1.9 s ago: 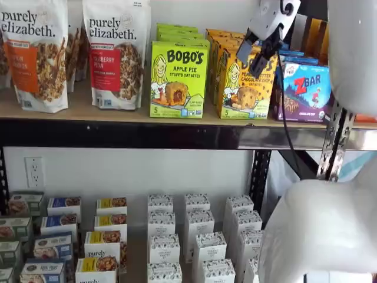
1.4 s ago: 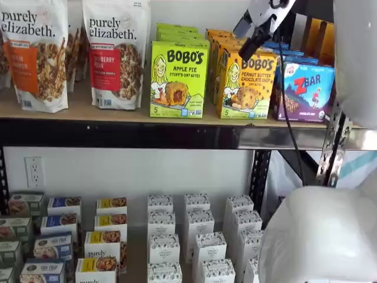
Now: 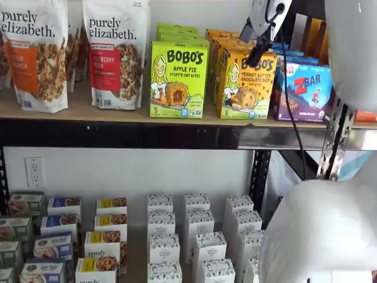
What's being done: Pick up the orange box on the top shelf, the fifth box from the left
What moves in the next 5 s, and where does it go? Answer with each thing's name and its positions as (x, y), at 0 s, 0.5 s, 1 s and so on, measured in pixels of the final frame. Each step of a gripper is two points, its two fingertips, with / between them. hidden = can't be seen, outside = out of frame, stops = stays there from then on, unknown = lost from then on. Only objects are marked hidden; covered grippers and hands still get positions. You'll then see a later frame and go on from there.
robot gripper: (244, 41)/(251, 65) (243, 47)/(251, 71) (242, 49)/(251, 73) (241, 51)/(250, 75) (238, 54)/(248, 77) (226, 59)/(236, 79) (232, 57)/(241, 78) (248, 55)/(259, 78) stops

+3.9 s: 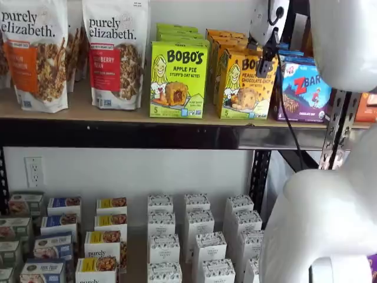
orange Bobo's peanut butter chocolate chip box: (246, 84) (246, 84) (246, 84) (246, 84) (246, 84) (246, 84) (246, 84) (247, 84) (247, 83) (247, 82) (253, 75)
robot gripper: (250, 54)/(261, 77) (249, 54)/(260, 77) (249, 54)/(259, 77) (248, 54)/(259, 77) (248, 54)/(258, 77) (248, 54)/(258, 76) (249, 55)/(257, 76) (252, 61)/(255, 73) (252, 61)/(256, 73) (253, 61)/(256, 73) (257, 54)/(260, 66)

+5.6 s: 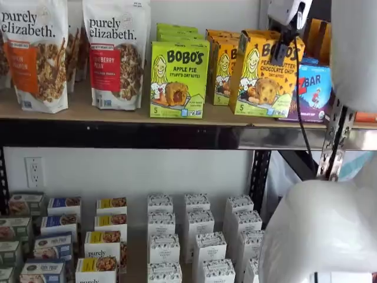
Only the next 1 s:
orange Bobo's peanut butter chocolate chip box: (266, 74) (275, 75) (279, 76)
robot gripper: (272, 51)/(276, 64) (282, 51)/(287, 64) (286, 51)/(292, 65)

